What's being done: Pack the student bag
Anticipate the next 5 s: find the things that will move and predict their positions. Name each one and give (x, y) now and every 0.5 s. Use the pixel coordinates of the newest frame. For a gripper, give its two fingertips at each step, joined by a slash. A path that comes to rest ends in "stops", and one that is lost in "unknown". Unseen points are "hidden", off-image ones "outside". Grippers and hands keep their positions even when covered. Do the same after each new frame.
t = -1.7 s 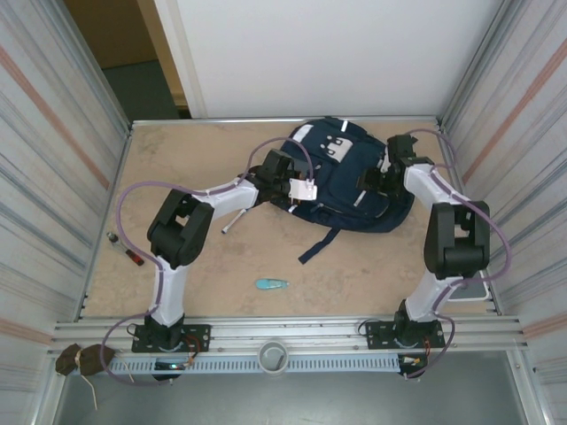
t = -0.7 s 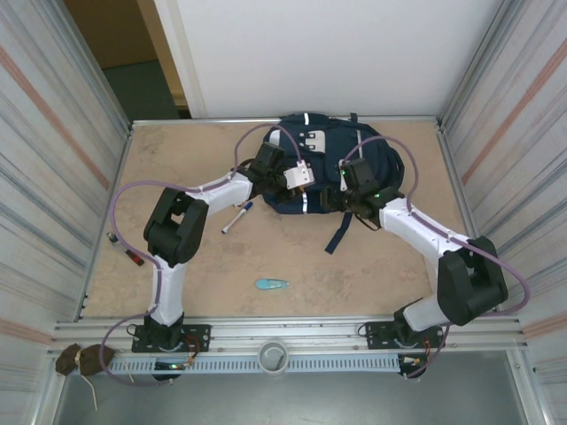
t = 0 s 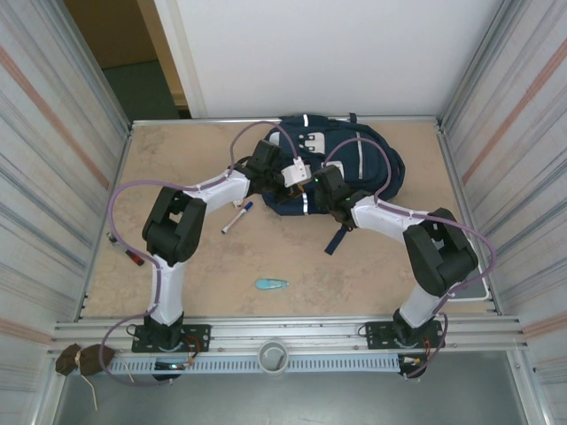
navy blue backpack: (332, 165) (330, 165) (328, 165) (325, 166) (322, 167) (316, 169) (313, 171) (309, 172) (304, 173) stops
robot's left gripper: (303, 189)/(303, 191) (302, 189)/(303, 190) (301, 189)/(301, 191) (303, 183)/(305, 200) (319, 190)/(319, 191) (298, 173)/(299, 186) (314, 182)/(315, 200) (304, 180)/(305, 185) (294, 175)/(298, 197) (314, 185)/(315, 204) (308, 191)/(310, 212)
robot's right gripper: (323, 192)/(334, 191) (329, 191)/(332, 191) (358, 194)/(360, 194) (343, 199)/(345, 199) (343, 201)/(345, 201) (349, 196)/(352, 197) (326, 203)/(329, 203) (356, 192)/(359, 192) (342, 193)/(344, 193) (338, 191)/(338, 191) (342, 201)/(345, 201)

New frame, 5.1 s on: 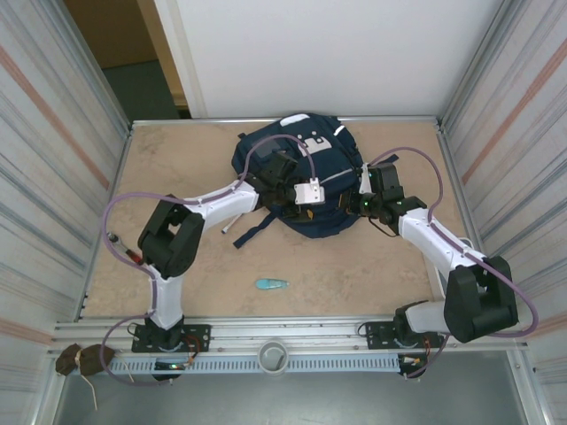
navy blue backpack: (302, 174) (303, 166) (303, 164) (303, 164) (303, 164) (302, 166) (305, 171) (307, 175) (308, 178) (309, 180) (311, 182)
robot's left gripper: (308, 192)/(310, 213) (308, 198)/(308, 199) (306, 182)/(306, 183) (306, 182)/(307, 183) (306, 182)/(307, 183) (299, 178)/(303, 190) (311, 182)/(312, 192) (301, 187)/(301, 189) (308, 179)/(310, 202) (321, 190)/(321, 192) (315, 190)/(315, 192)
robot's right gripper: (342, 201)/(344, 201) (342, 204)/(349, 205) (330, 199)/(340, 200) (323, 188)/(333, 189) (329, 187)/(333, 188) (332, 189)/(332, 189) (328, 194)/(328, 194) (352, 195)/(352, 195) (344, 193)/(344, 193) (354, 195)/(355, 195) (355, 190)/(355, 190)

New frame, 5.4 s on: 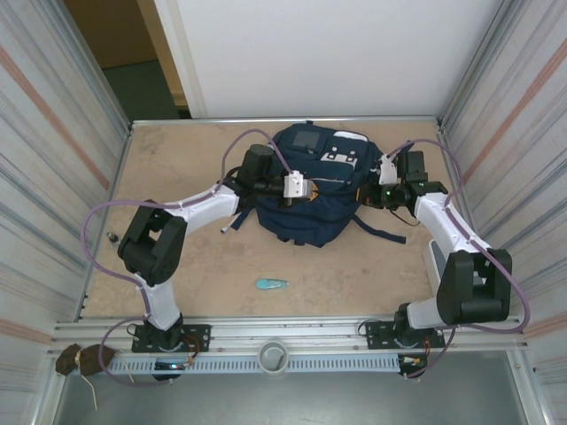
navy blue backpack: (315, 182) (314, 182) (313, 182) (312, 182) (311, 182) (311, 182) (309, 182) (309, 182) (313, 182) (329, 178) (329, 172)
robot's left gripper: (315, 191)/(315, 193) (315, 192)/(315, 193) (308, 191)/(308, 193) (308, 192)/(308, 194) (305, 189)/(305, 191) (305, 189)/(305, 190) (305, 188)/(305, 189) (304, 188)/(304, 190) (312, 192)/(312, 194) (310, 176)/(312, 185) (261, 167)/(278, 179)
robot's right gripper: (360, 196)/(361, 196) (365, 192)/(369, 192) (377, 181)/(388, 186) (361, 191)/(370, 192) (348, 196)/(356, 192) (353, 192)/(353, 191) (374, 184)/(376, 183) (376, 176)/(391, 179) (377, 173)/(382, 177) (393, 193)/(393, 193) (360, 205)/(369, 208)

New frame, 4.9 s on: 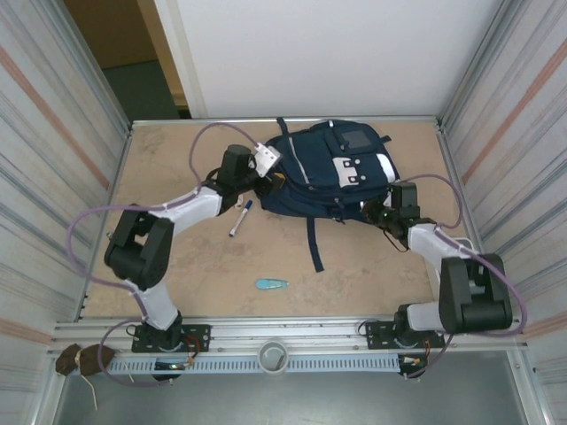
robot's left gripper: (269, 165)/(282, 177) (265, 177)/(286, 188) (269, 186)/(290, 195) (278, 186)/(302, 195) (276, 180)/(305, 191) (284, 181)/(298, 187) (285, 185)/(290, 186) (285, 185)/(285, 185) (270, 188)/(285, 192) (281, 182)/(305, 191) (288, 186)/(297, 190)
robot's right gripper: (365, 208)/(369, 210) (327, 173)/(340, 176) (327, 177)/(332, 179) (326, 172)/(326, 172) (323, 169)/(323, 169) (328, 170)/(328, 170) (327, 170)/(328, 170) (329, 169)/(329, 170) stops

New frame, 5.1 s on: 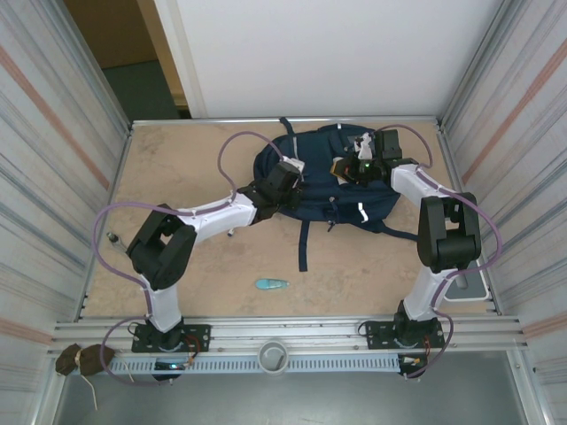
navy blue backpack: (328, 176) (328, 176) (331, 175) (329, 173) (320, 175) (310, 176) (304, 177) (306, 177) (315, 177) (319, 179) (321, 180)
robot's left gripper: (289, 187)/(295, 189) (290, 190)/(291, 190) (282, 185)/(282, 185) (288, 194)/(289, 194) (308, 204)/(309, 205) (319, 205)/(320, 205) (320, 205)/(320, 206) (319, 206)/(320, 207) (282, 197)/(282, 198) (292, 201)/(293, 201) (306, 209)/(307, 209)
robot's right gripper: (333, 170)/(333, 171) (332, 171)/(332, 171) (334, 170)/(334, 170) (355, 178)/(367, 185) (355, 176)/(365, 184) (346, 190)/(360, 200) (332, 188)/(342, 196) (330, 187)/(330, 188) (352, 184)/(352, 184) (357, 173)/(366, 181) (342, 192)/(354, 202)

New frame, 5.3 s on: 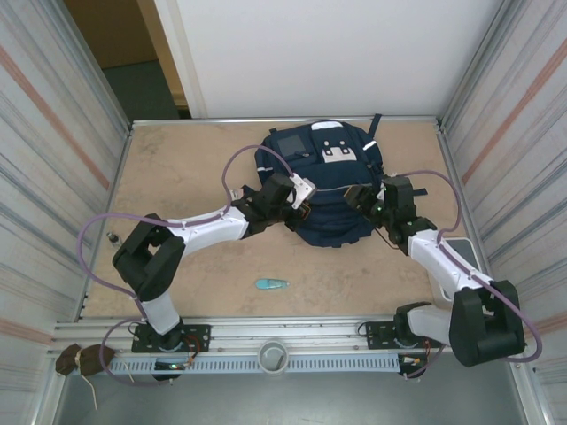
light blue correction tape: (272, 284) (272, 284) (272, 284) (272, 284) (272, 284) (272, 284) (272, 284) (271, 282) (289, 245) (317, 188) (317, 181)
robot's left gripper: (307, 209)/(307, 210) (307, 209)/(308, 210) (286, 188)/(287, 189) (276, 180)/(292, 197) (314, 171)/(323, 189) (315, 175)/(317, 178) (306, 165)/(306, 165) (306, 163)/(307, 163) (306, 162)/(307, 163) (310, 154)/(310, 155) (313, 152)/(314, 153)
robot's right gripper: (348, 194)/(360, 204) (347, 197)/(349, 200) (347, 188)/(347, 188) (337, 179)/(338, 179) (332, 174)/(332, 174) (333, 170)/(337, 174) (288, 251)/(304, 236) (265, 288)/(271, 268) (275, 265)/(278, 258) (325, 177)/(332, 178) (318, 163)/(331, 170)

